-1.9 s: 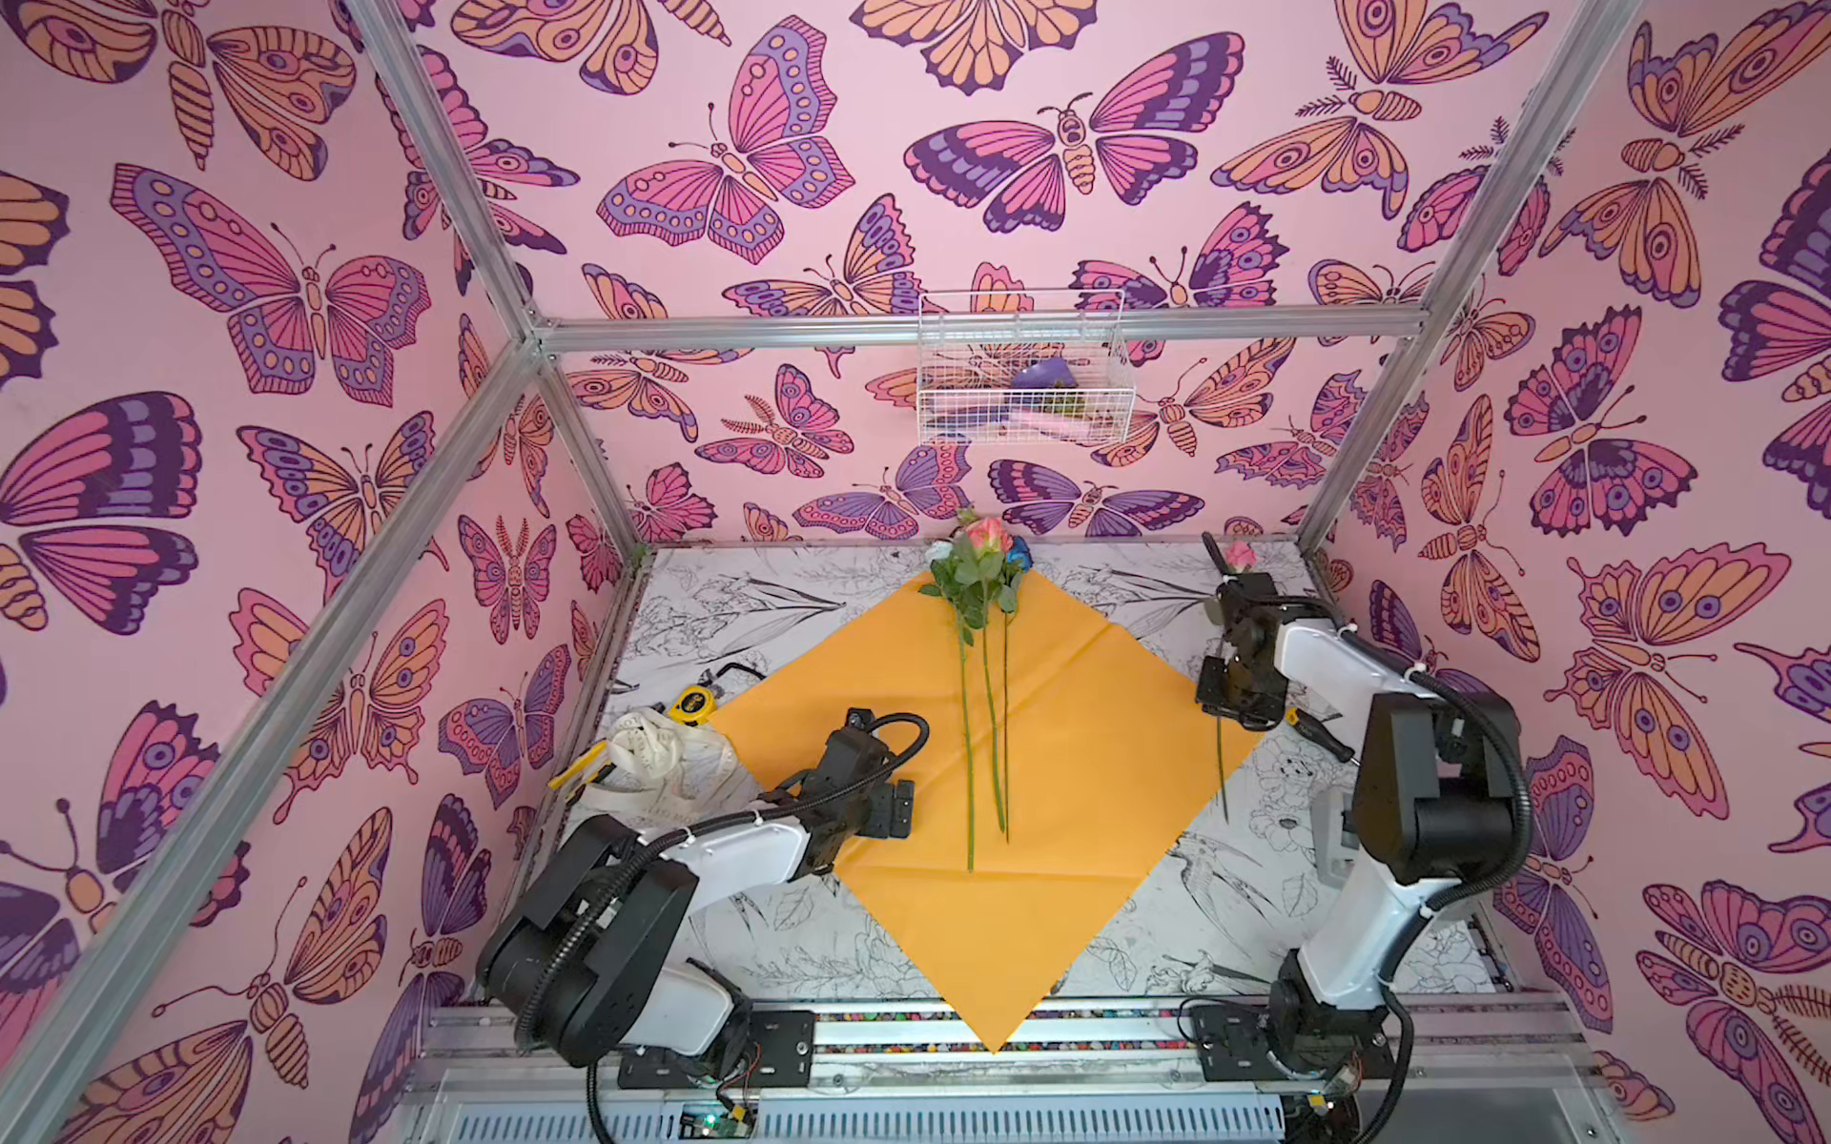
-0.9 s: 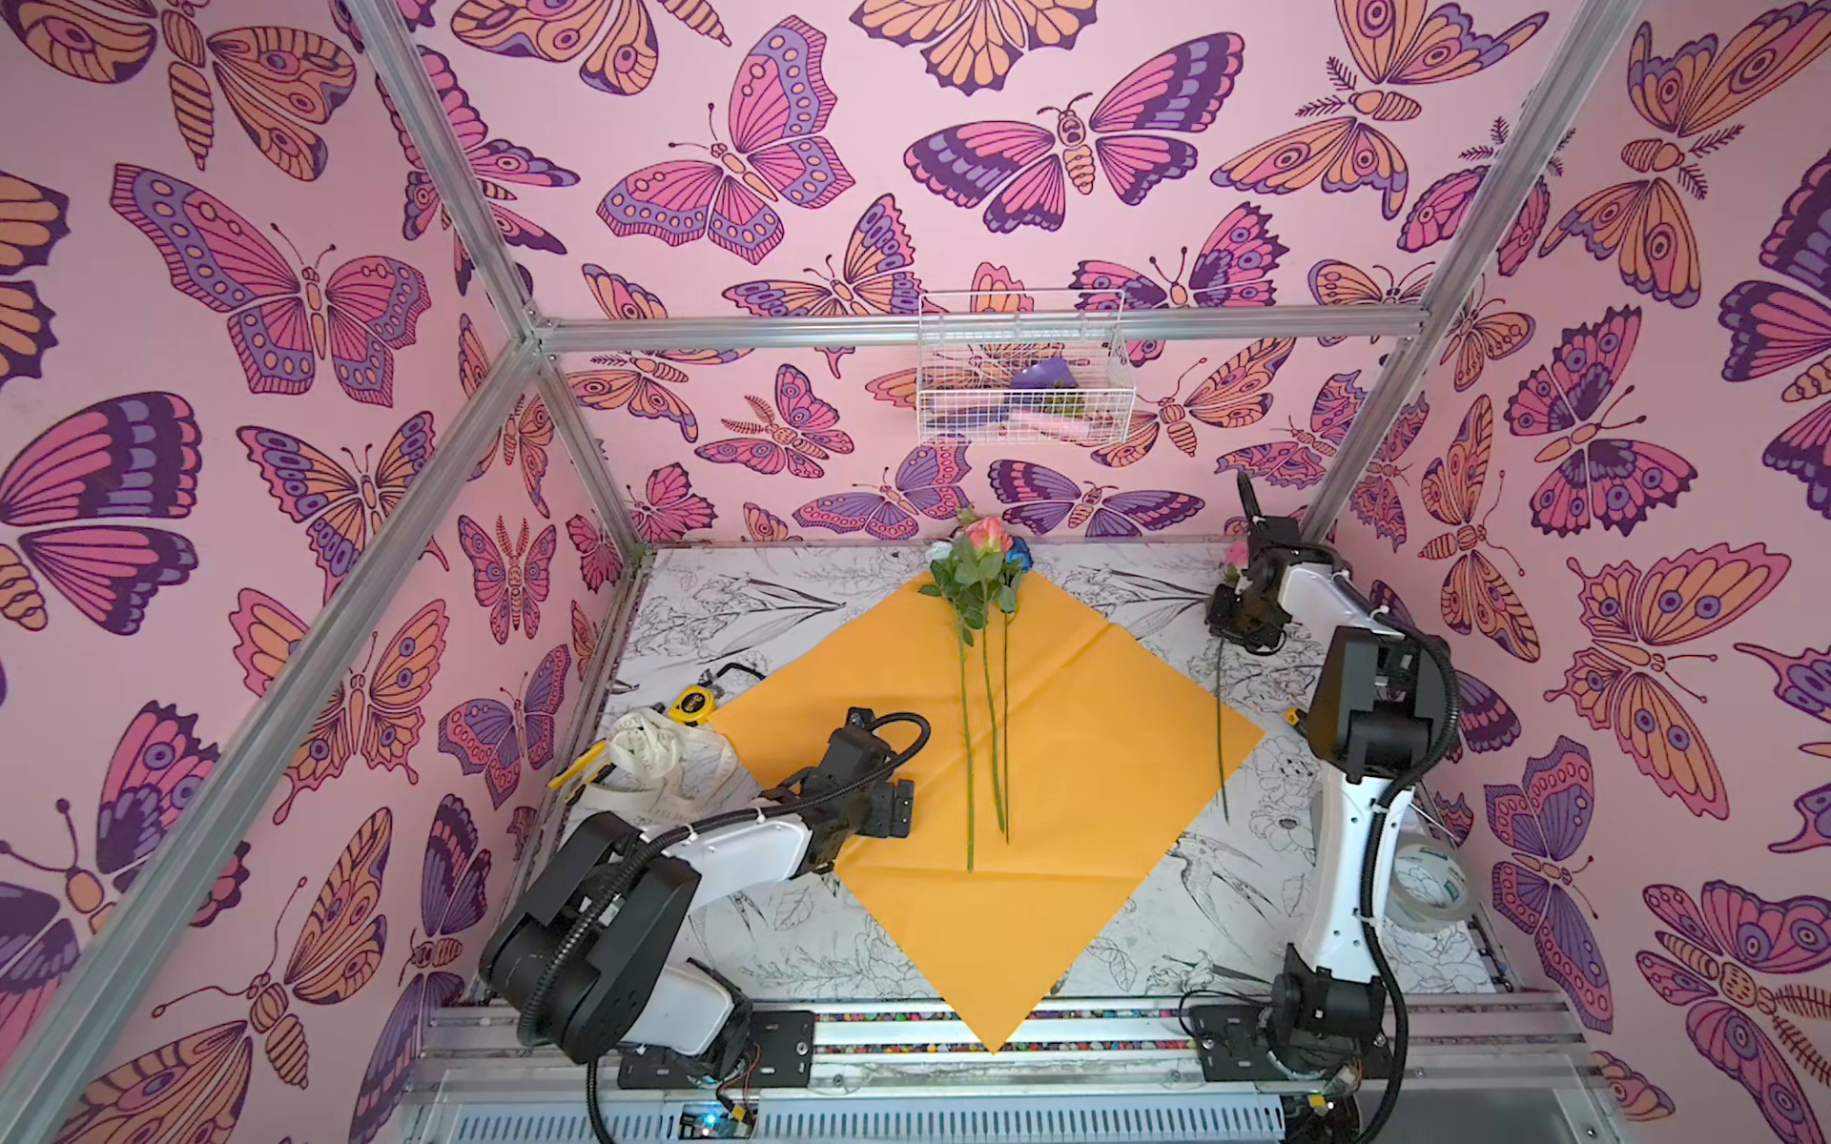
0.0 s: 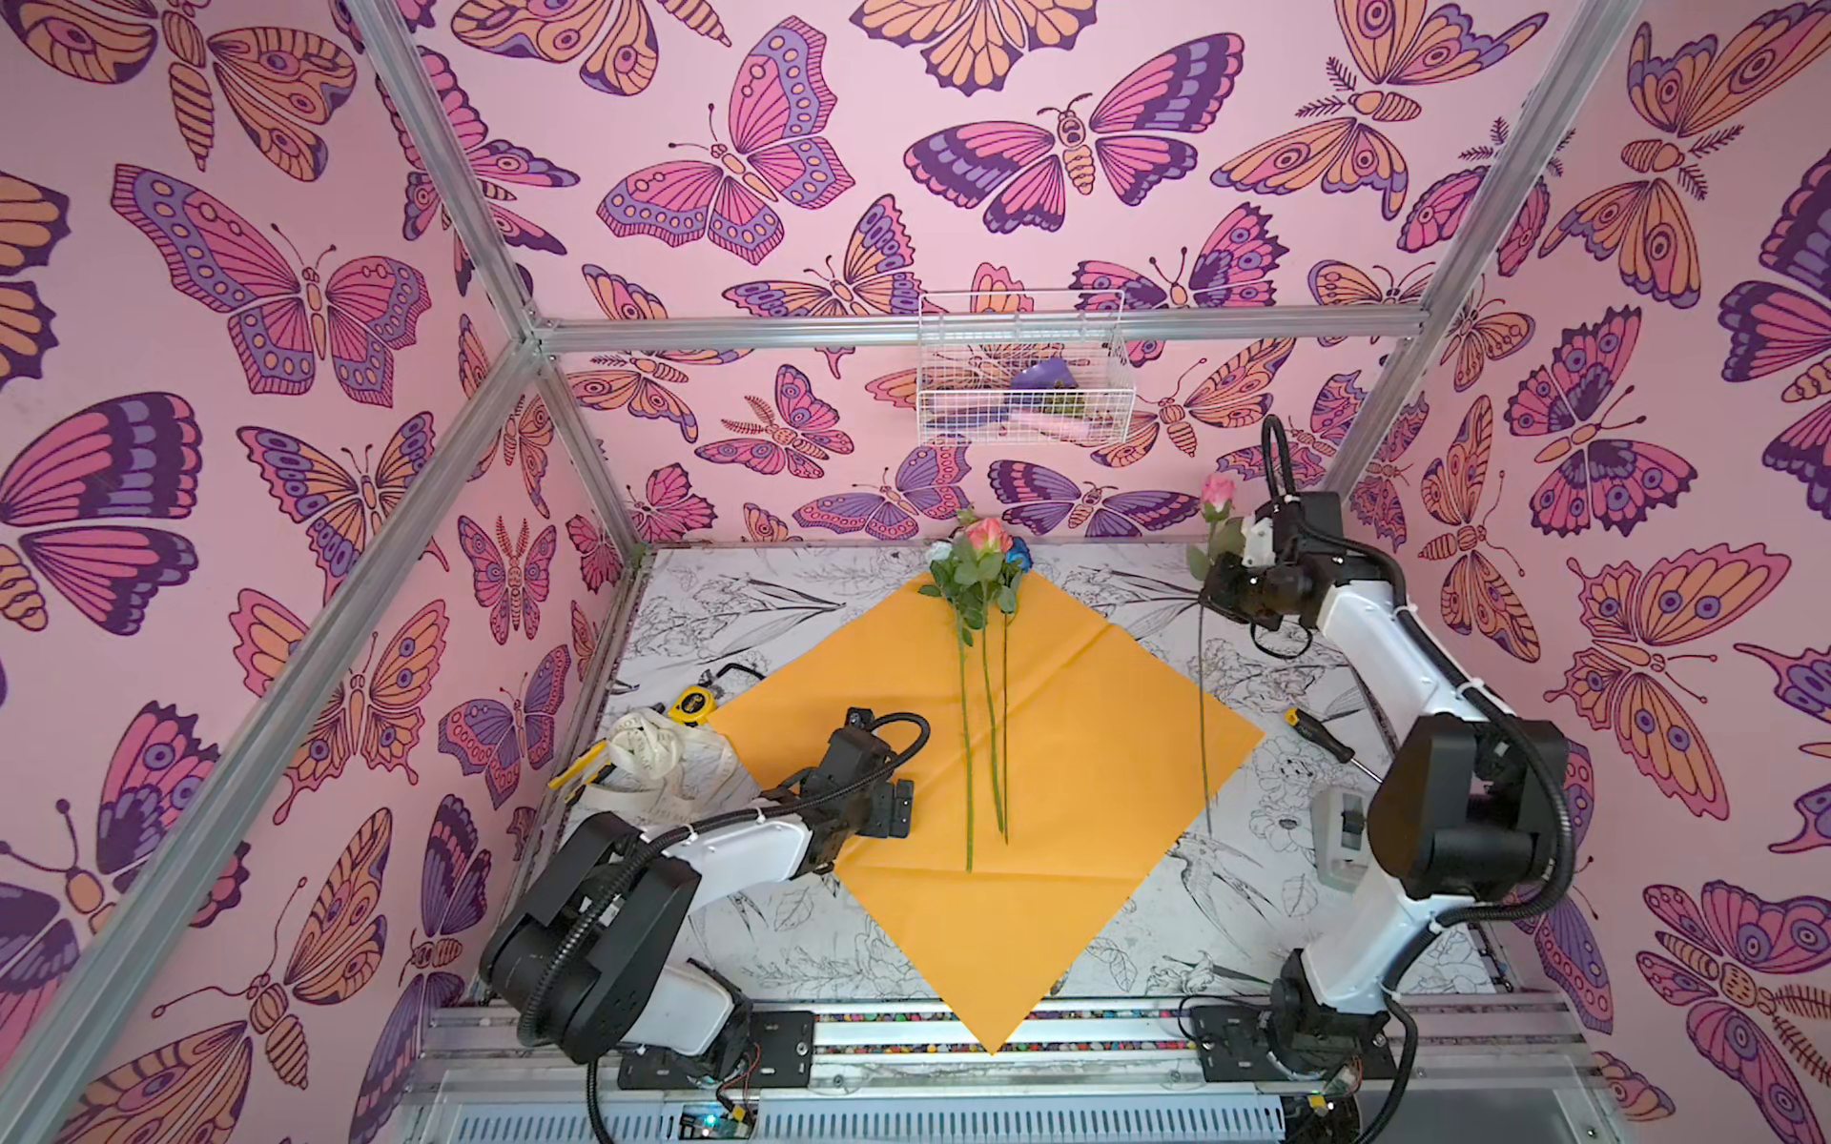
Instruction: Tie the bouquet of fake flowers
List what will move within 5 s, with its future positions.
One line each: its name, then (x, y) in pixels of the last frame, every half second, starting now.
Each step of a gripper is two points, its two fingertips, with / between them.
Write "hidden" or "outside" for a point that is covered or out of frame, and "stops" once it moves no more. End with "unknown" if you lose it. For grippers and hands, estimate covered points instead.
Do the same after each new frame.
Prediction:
pink fake rose: (1204, 643) (1135, 660) (1039, 678) (1007, 675) stops
robot's left gripper: (836, 789)/(902, 796) (835, 789)/(902, 796) (835, 788)/(902, 795) (836, 788)/(902, 795) (837, 788)/(904, 795) (841, 790)/(907, 797) (842, 793)/(910, 792) (816, 845)/(884, 829) (812, 873)/(882, 856) (799, 866)/(870, 844) (799, 867)/(870, 844)
robot's right gripper: (1201, 595)/(1203, 596) (1158, 615)/(1160, 616) (1019, 650)/(1021, 651) (997, 634)/(998, 634) (987, 635)/(990, 637) (991, 652)/(1001, 659) (1000, 658)/(1014, 668) (1031, 738)/(1064, 738) (1003, 928)/(1048, 876) (970, 1027)/(1008, 945) (979, 1036)/(1013, 963)

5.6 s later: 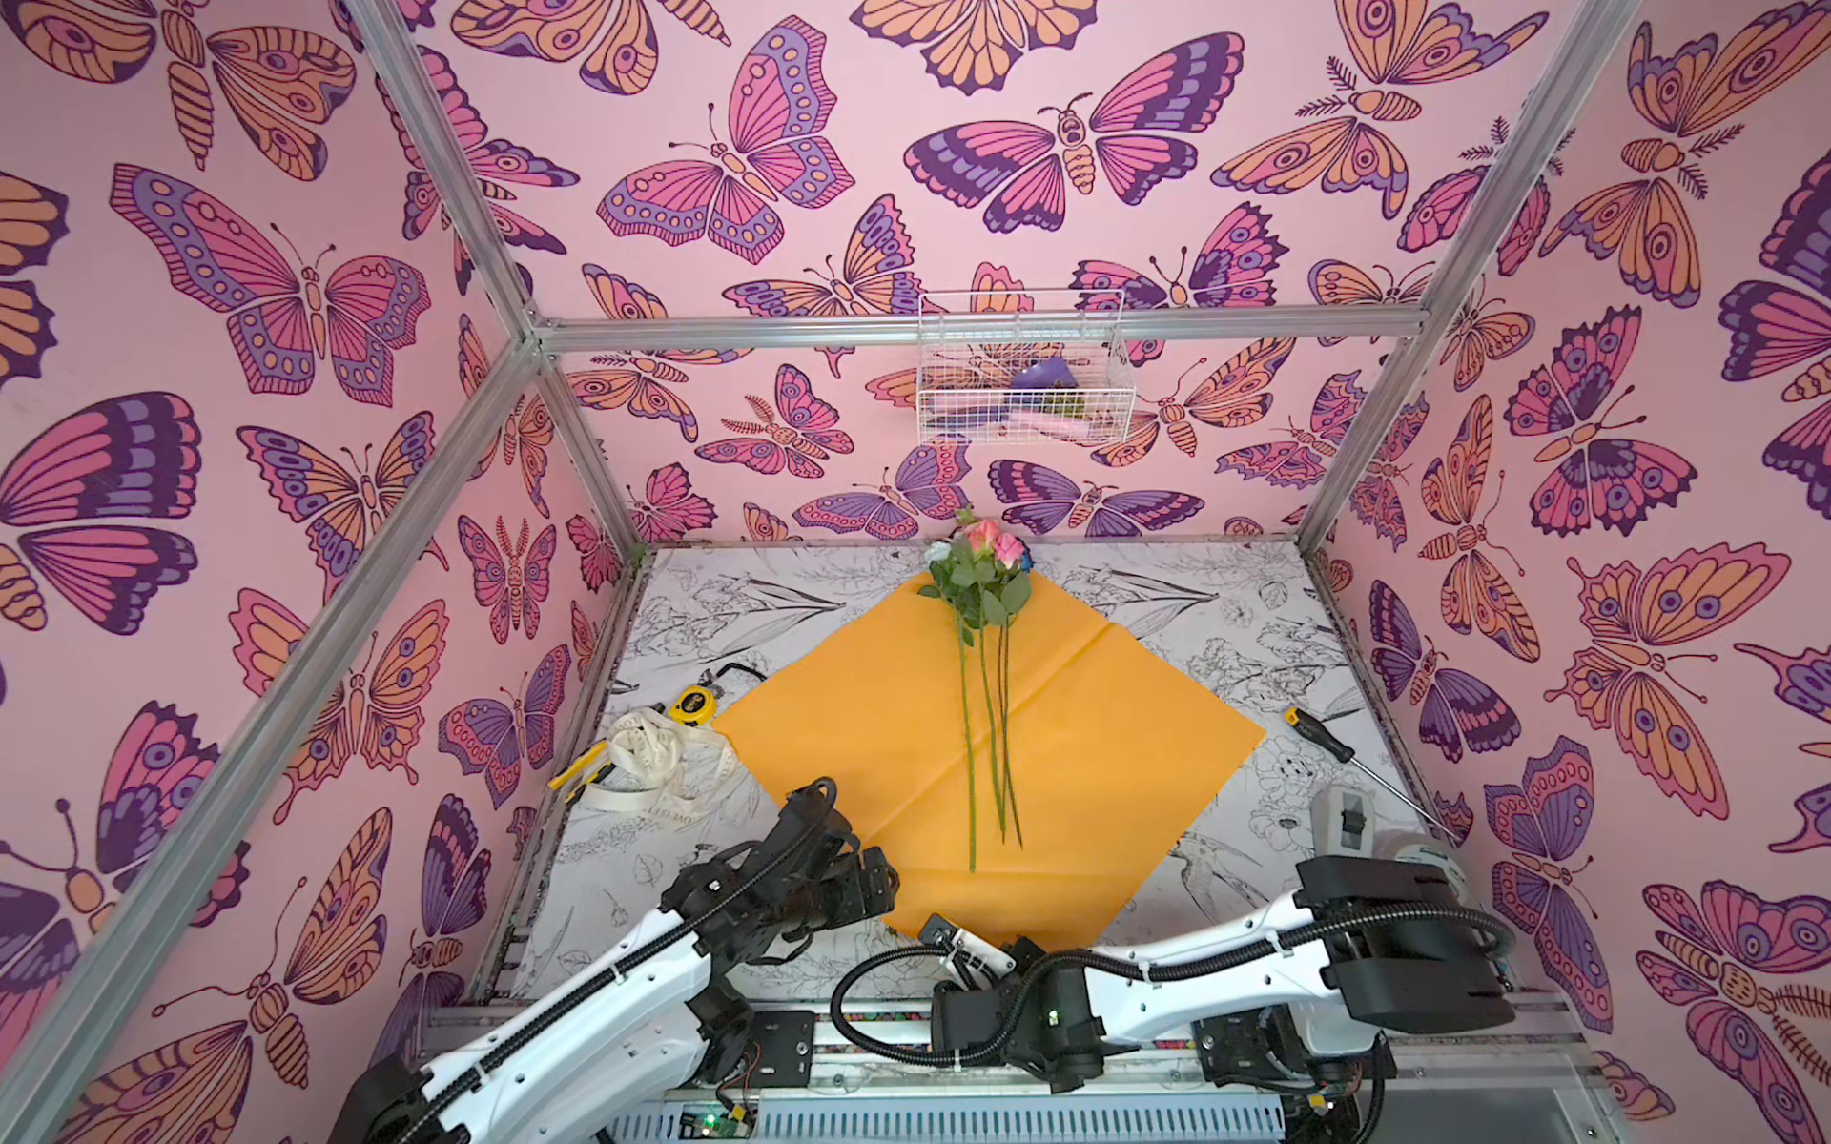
orange wrapping paper: (987, 772) (987, 762) (987, 757) (987, 755) (987, 753) (987, 751) (987, 749) (987, 744) stops
robot's left gripper: (832, 900)/(894, 880) (877, 872)/(921, 875) (909, 870)/(953, 891) (937, 847)/(976, 886) (940, 848)/(971, 877) (959, 865)/(964, 869) (954, 858)/(954, 859) (954, 854)/(954, 854) (927, 837)/(956, 843) (869, 818)/(923, 818) (872, 819)/(922, 819)
robot's right gripper: (988, 985)/(1000, 965) (988, 929)/(993, 922) (1000, 899)/(1000, 899) (992, 899)/(992, 898) (995, 889)/(996, 889) (987, 888)/(1001, 874) (1000, 866)/(1029, 837) (1011, 856)/(1021, 847) (993, 816)/(994, 815) (998, 798)/(999, 798) (993, 783)/(994, 783)

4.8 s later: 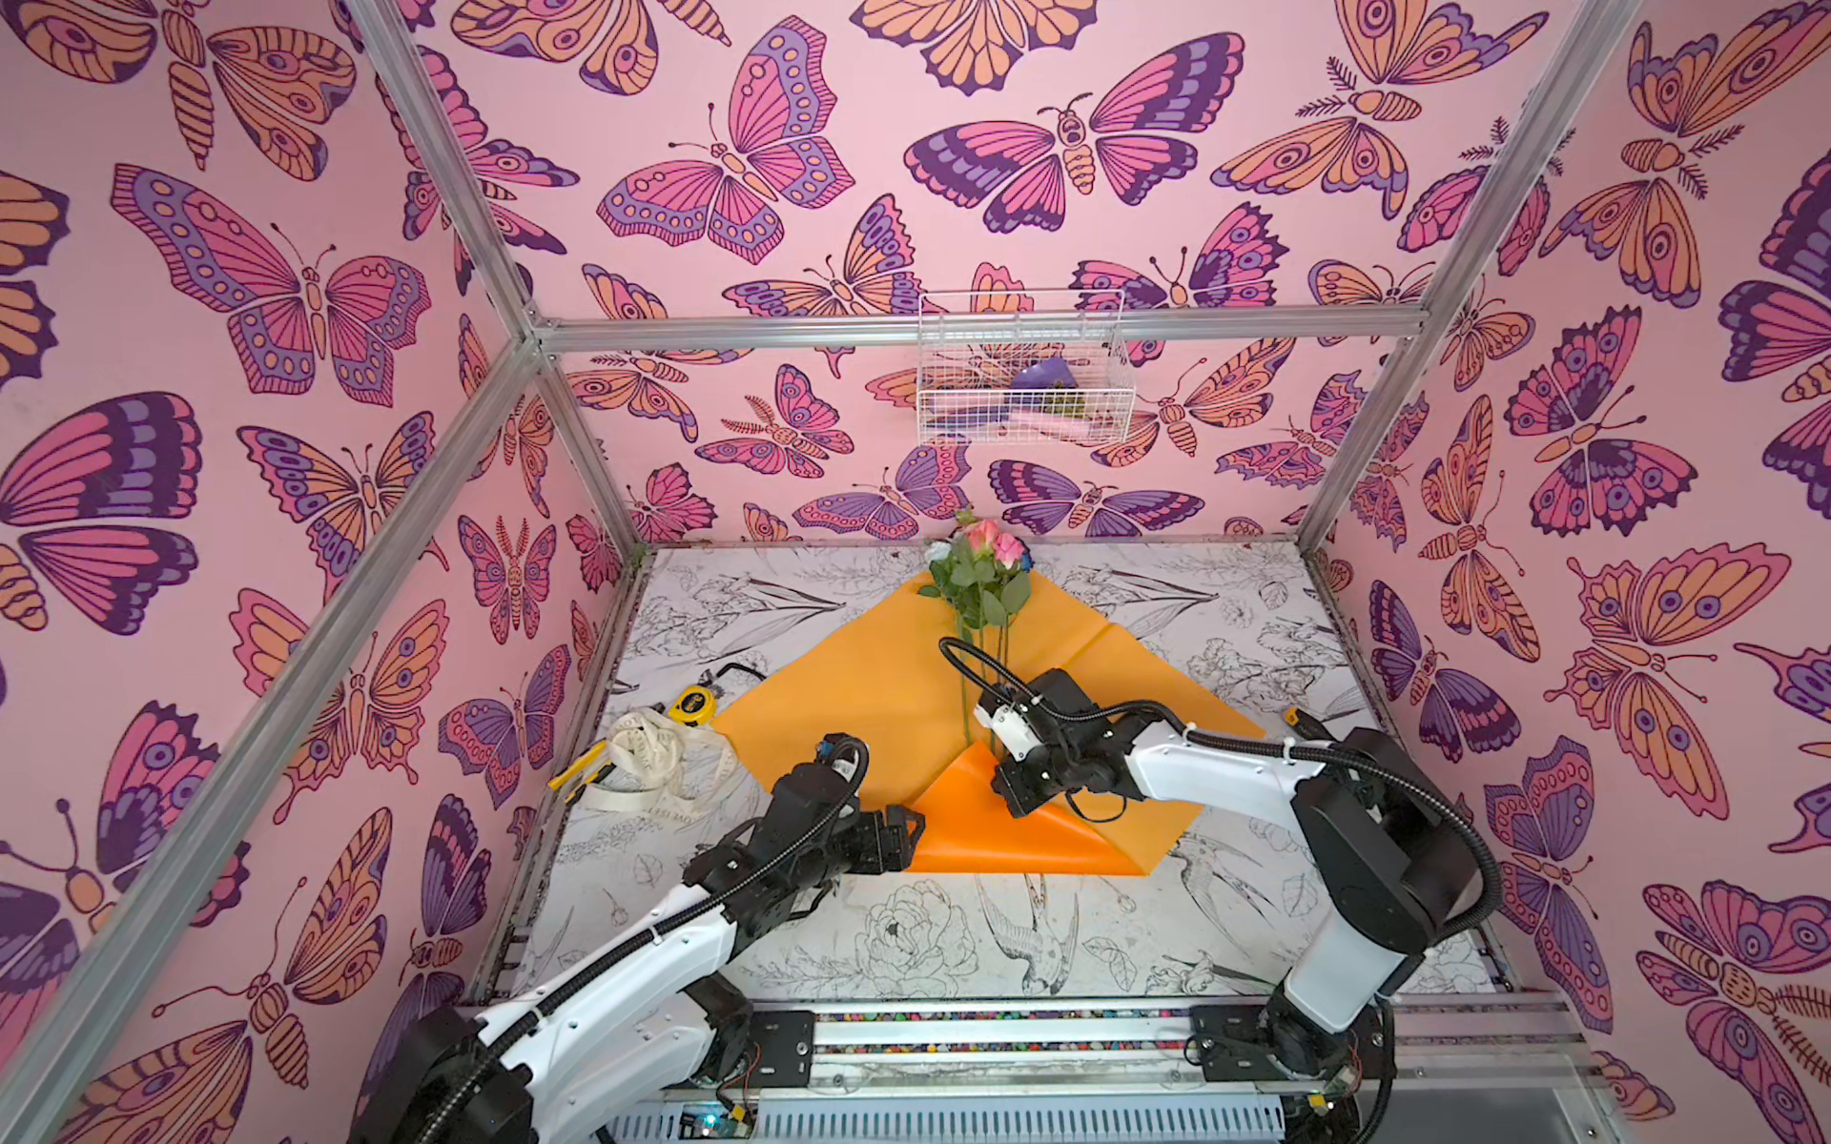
robot's left gripper: (868, 821)/(921, 820) (883, 818)/(926, 817) (905, 832)/(936, 828) (907, 838)/(932, 833) (908, 837)/(932, 833) (909, 837)/(931, 833) (910, 836)/(932, 831) (910, 833)/(933, 828) (913, 829)/(934, 825) (913, 829)/(934, 825) (867, 832)/(911, 814)
robot's right gripper: (993, 787)/(993, 787) (997, 781)/(997, 780) (999, 782)/(1000, 782) (999, 785)/(1003, 783) (1030, 764)/(1054, 758) (1057, 842)/(1073, 839) (1063, 853)/(1078, 850) (1088, 861)/(1100, 860) (1046, 815)/(1087, 811) (992, 799)/(1033, 788) (996, 812)/(1037, 798)

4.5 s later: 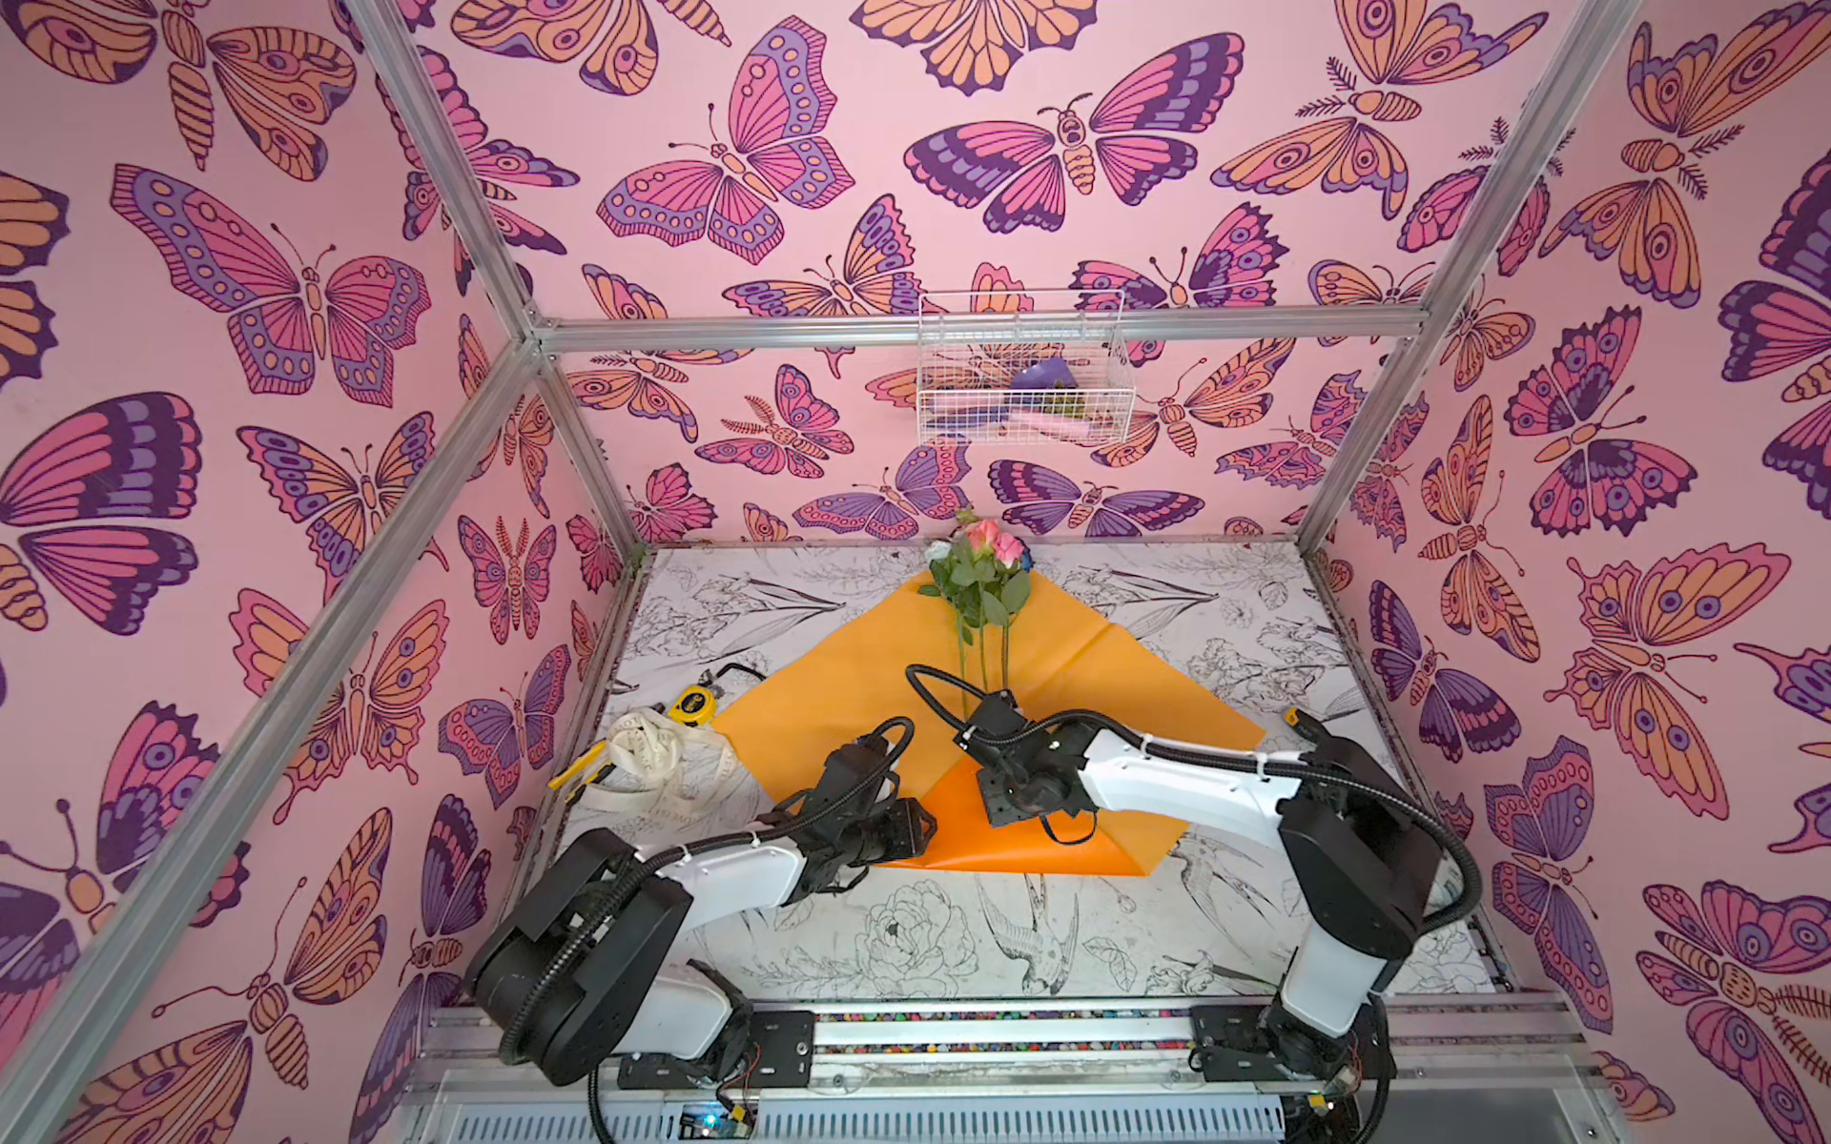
robot's left gripper: (913, 829)/(934, 825) (867, 832)/(911, 814) (794, 867)/(844, 818) (816, 840)/(857, 794) (802, 822)/(839, 783) (800, 796)/(829, 774) (817, 778)/(823, 775) (818, 778)/(822, 776) (819, 782)/(822, 780) (819, 781)/(822, 779) (830, 772)/(830, 771)
robot's right gripper: (992, 799)/(1033, 788) (996, 812)/(1037, 798) (996, 811)/(1037, 797) (995, 811)/(1037, 797) (994, 811)/(1035, 797) (988, 807)/(1026, 794) (982, 813)/(1015, 800) (942, 847)/(966, 833) (921, 871)/(939, 856) (929, 863)/(944, 849) (930, 835)/(940, 828)

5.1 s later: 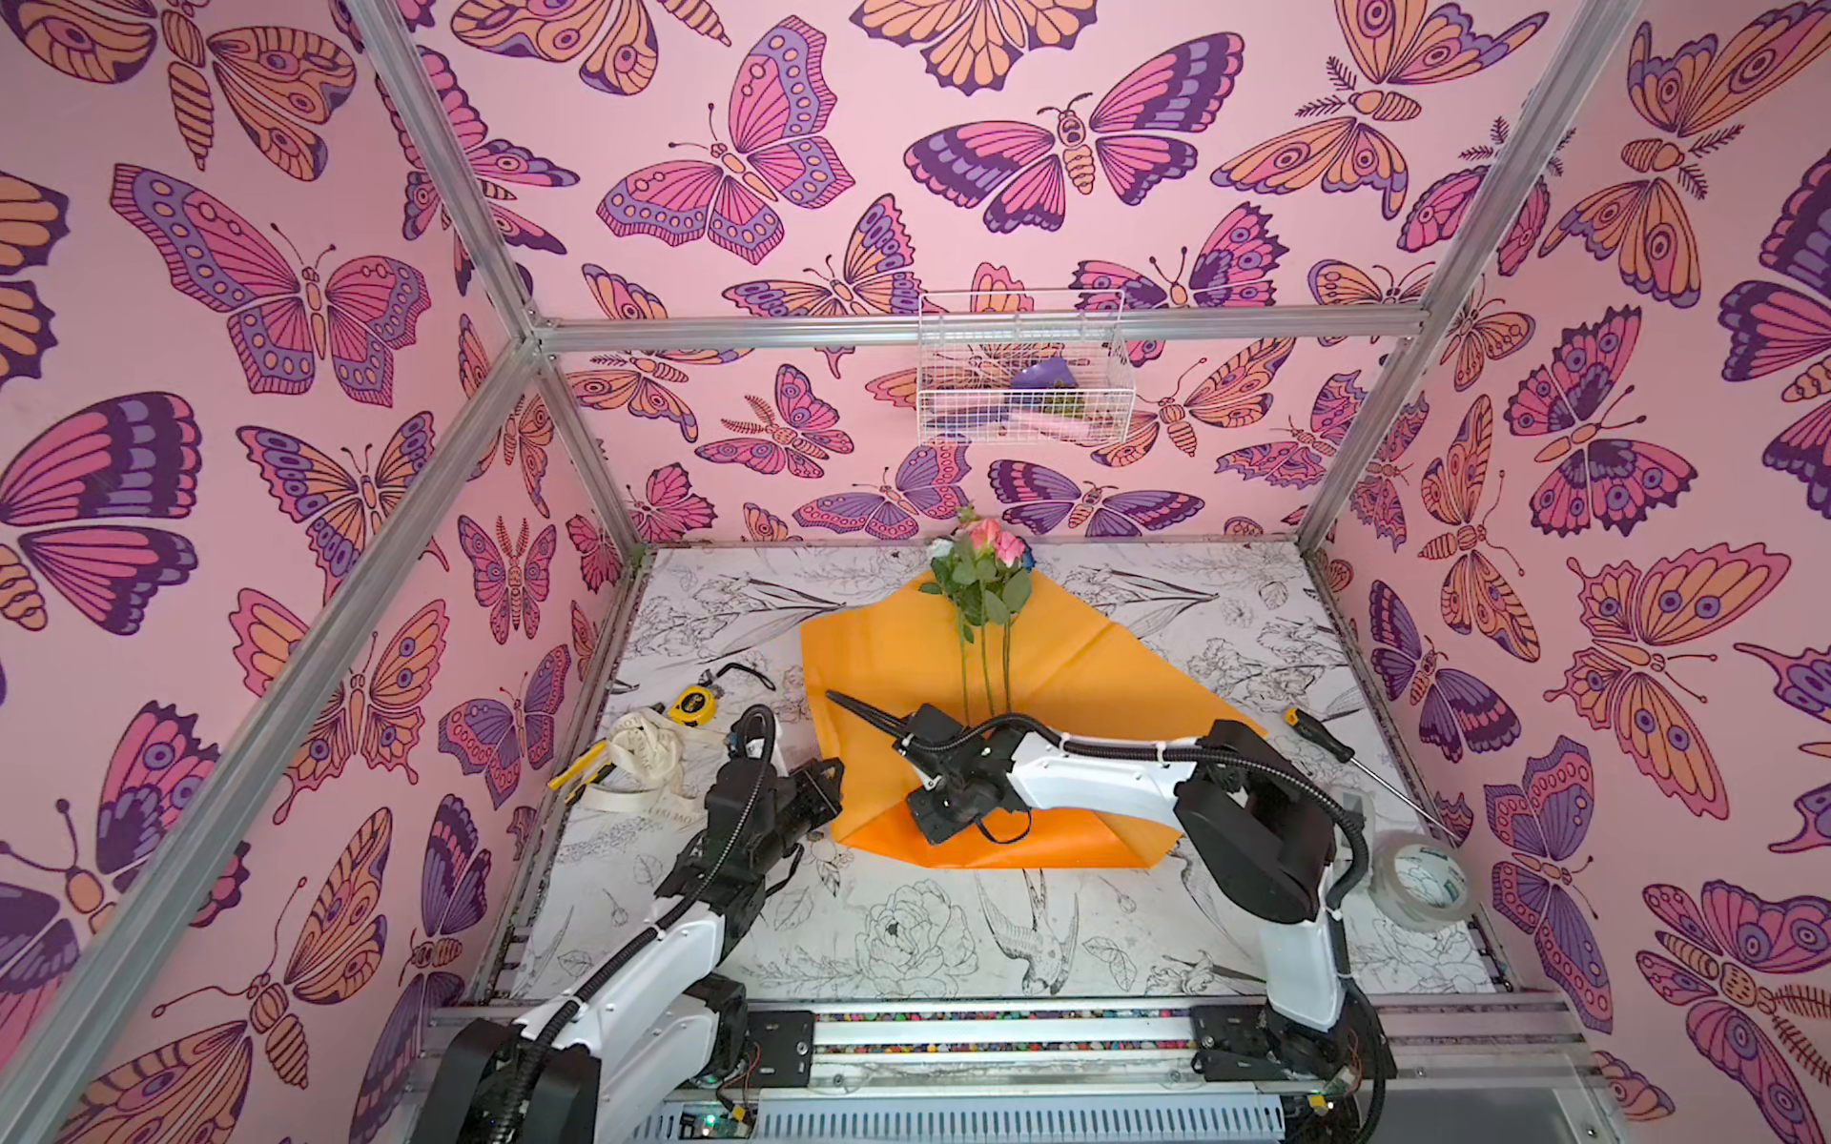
orange wrapping paper: (1010, 724) (1035, 721) (1045, 724) stops
robot's left gripper: (839, 764)/(839, 764) (892, 732)/(892, 732) (955, 720)/(956, 720) (994, 740)/(994, 739) (1008, 750)/(1023, 742) (1000, 762)/(1020, 753) (956, 781)/(973, 776) (953, 817)/(961, 815) (962, 817)/(969, 815) (965, 819)/(972, 817) (1010, 780)/(1018, 780)
robot's right gripper: (925, 821)/(935, 815) (925, 800)/(930, 799) (972, 773)/(977, 773) (1035, 751)/(1052, 751) (1033, 708)/(1066, 716) (1012, 712)/(1043, 720) (1009, 727)/(1040, 733) (1015, 734)/(1045, 740) (1056, 772)/(1077, 776) (1059, 850)/(1078, 854) (1087, 860)/(1120, 874)

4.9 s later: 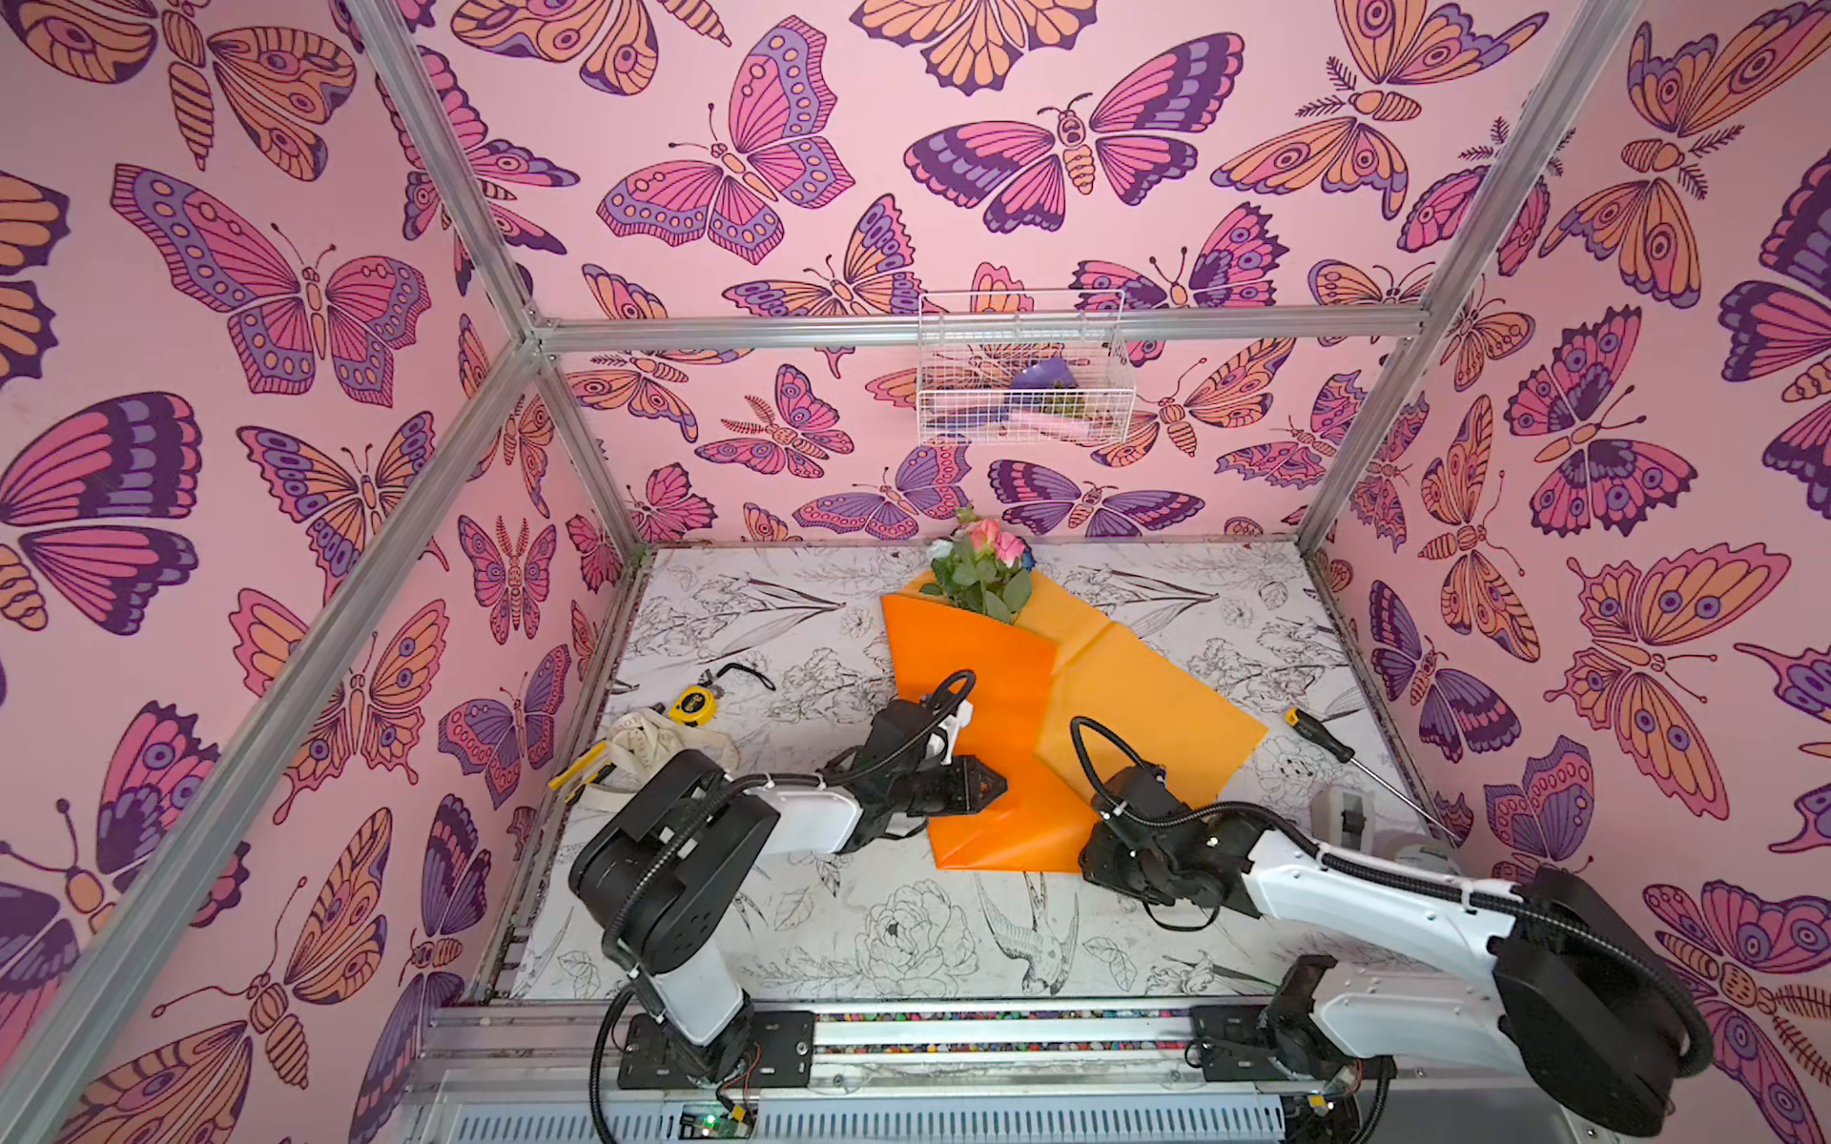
orange wrapping paper: (1050, 724) (1053, 724) (1053, 724) (1052, 723) (1050, 721) (1044, 718) (1036, 713) (1019, 706) (1004, 706) (1030, 718) (1029, 725)
robot's right gripper: (1080, 860)/(1111, 871) (1113, 865)/(1150, 890) (1124, 847)/(1156, 886) (1111, 815)/(1144, 854) (1115, 793)/(1155, 823) (1136, 760)/(1167, 778) (1142, 730)/(1143, 730) (1097, 698)/(1098, 698) (1053, 689)/(1054, 689) (1137, 741)/(1138, 741) (1143, 768)/(1144, 769)

